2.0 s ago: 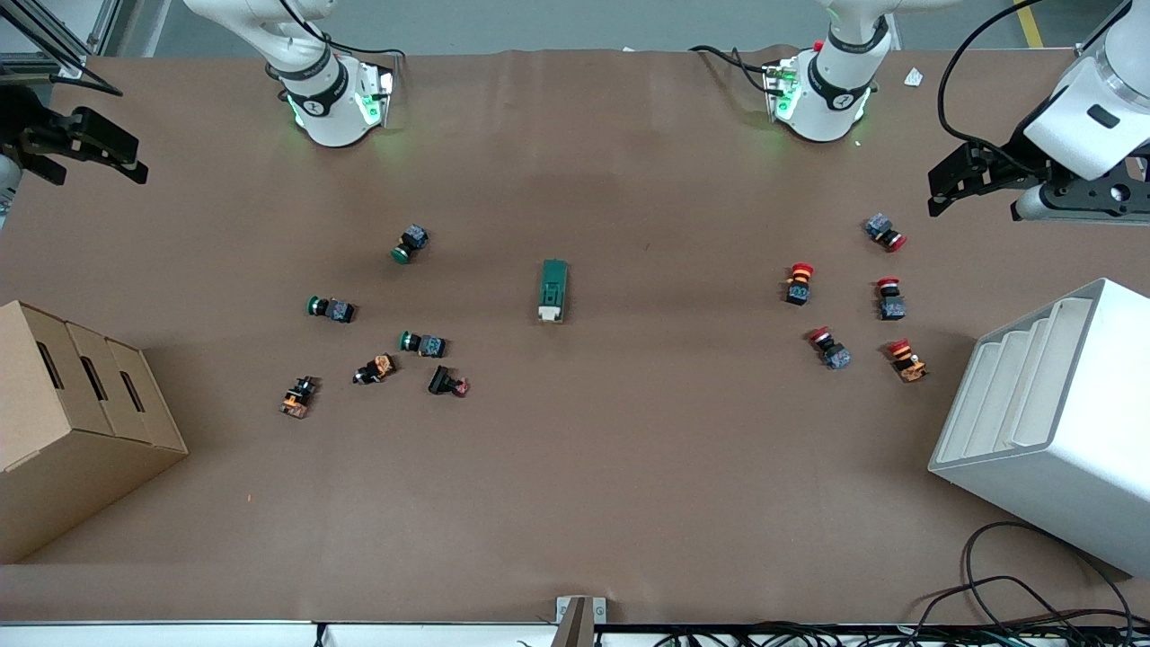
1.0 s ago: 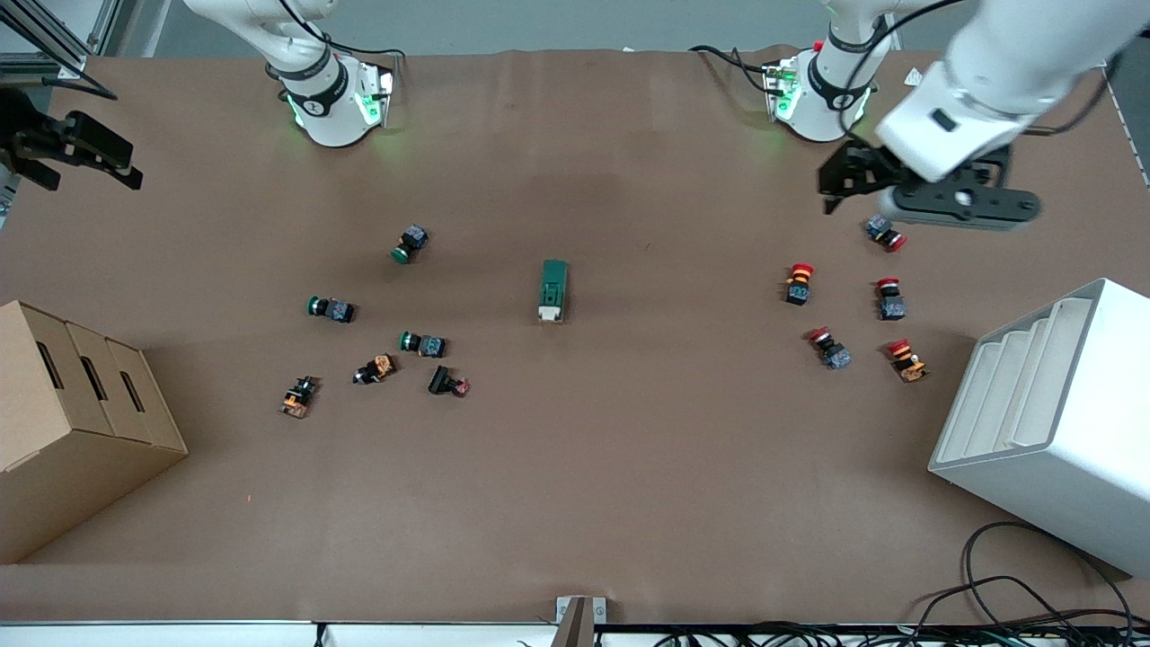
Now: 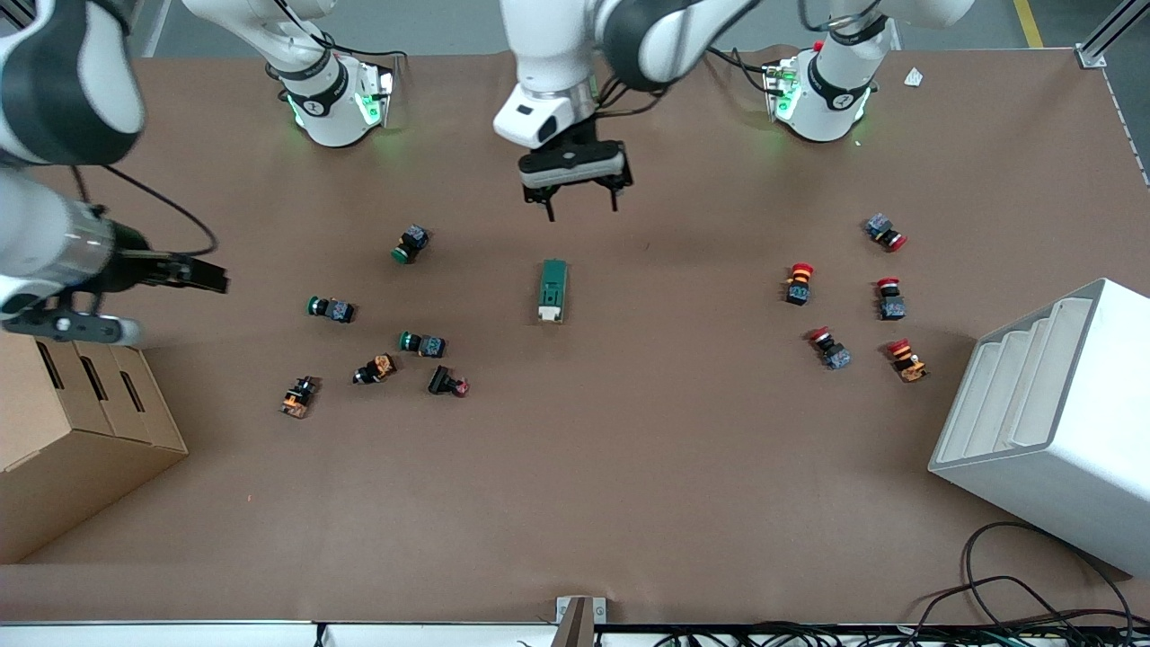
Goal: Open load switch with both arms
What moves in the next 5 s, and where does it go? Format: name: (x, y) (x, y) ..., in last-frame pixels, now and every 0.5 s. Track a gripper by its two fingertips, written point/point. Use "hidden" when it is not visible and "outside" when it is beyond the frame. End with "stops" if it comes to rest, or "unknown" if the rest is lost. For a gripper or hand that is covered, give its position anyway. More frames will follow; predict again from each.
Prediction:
robot's left gripper: (555, 218)/(613, 209) (525, 229)/(573, 213) (524, 247)/(570, 236) (528, 261)/(572, 257) (529, 274)/(573, 276) stops
robot's right gripper: (159, 279)/(224, 286) (312, 282)/(362, 313) (436, 283)/(465, 328) (507, 291)/(521, 339) (541, 282)/(550, 328) (541, 272)/(550, 317) (537, 250)/(548, 295) (536, 239)/(547, 285) (540, 230)/(553, 275) (540, 224)/(552, 268) (540, 222)/(552, 266)

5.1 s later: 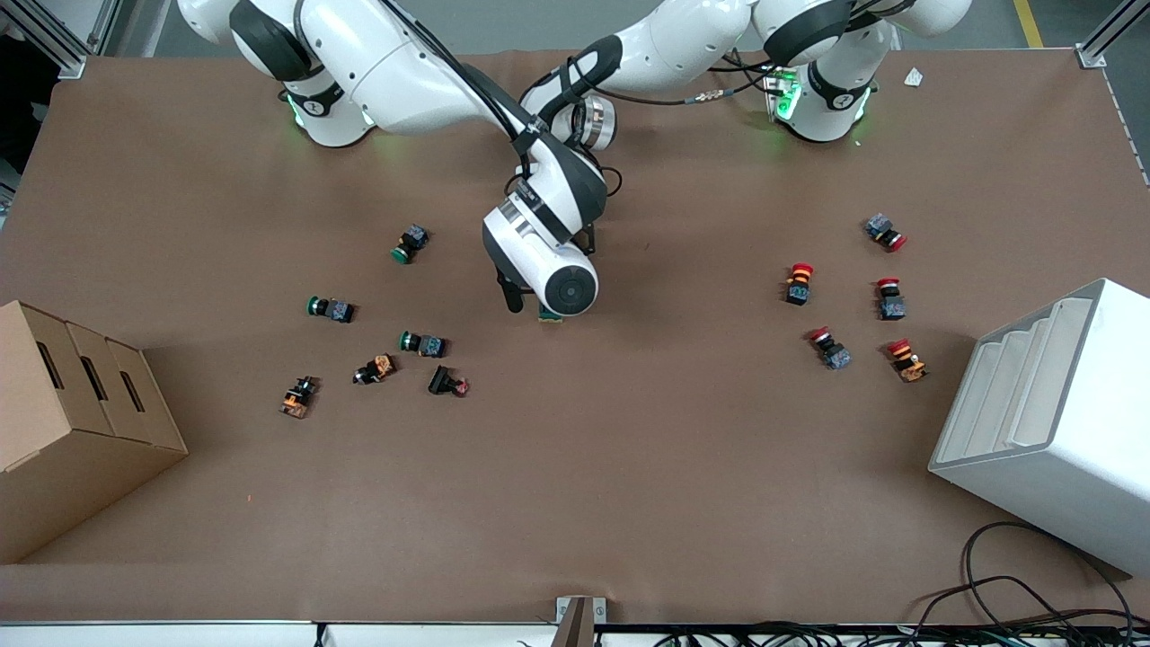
robot's left gripper: (535, 276)/(578, 279) (535, 276)/(578, 279) (534, 277)/(578, 279) (536, 278)/(579, 280) (540, 287)/(584, 287) (535, 294)/(581, 295) (532, 305)/(582, 307) (534, 312)/(587, 313) (525, 313)/(581, 311) (524, 317)/(583, 312) (569, 308)/(633, 299)
robot's right gripper: (540, 222)/(553, 266) (540, 222)/(553, 266) (540, 221)/(553, 264) (540, 221)/(553, 265) (496, 250)/(521, 291) (414, 308)/(457, 340) (281, 335)/(338, 352) (154, 338)/(219, 339) (93, 318)/(163, 320) (104, 314)/(175, 314) (97, 307)/(168, 308)

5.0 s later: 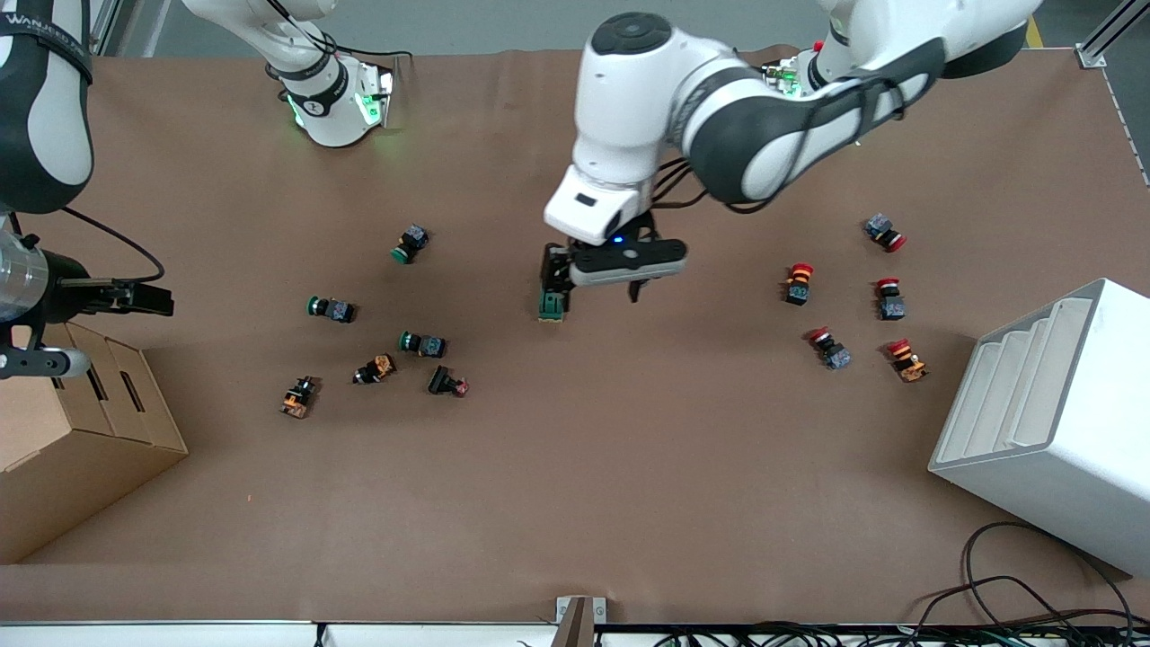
robot's left gripper: (564, 309)/(628, 300) (642, 296)/(710, 287) (662, 286)/(730, 277) (668, 279)/(737, 270) (707, 287)/(779, 281) (792, 284)/(866, 283) (892, 257)/(973, 264) (945, 233)/(1028, 239) (948, 206)/(1030, 210) stops
robot's right gripper: (98, 307)/(169, 308) (83, 298)/(156, 300) (80, 294)/(152, 296) (69, 280)/(143, 282) (71, 267)/(143, 268) (66, 246)/(139, 247) (59, 213)/(132, 214) (55, 193)/(130, 193) (45, 177)/(121, 177) stops

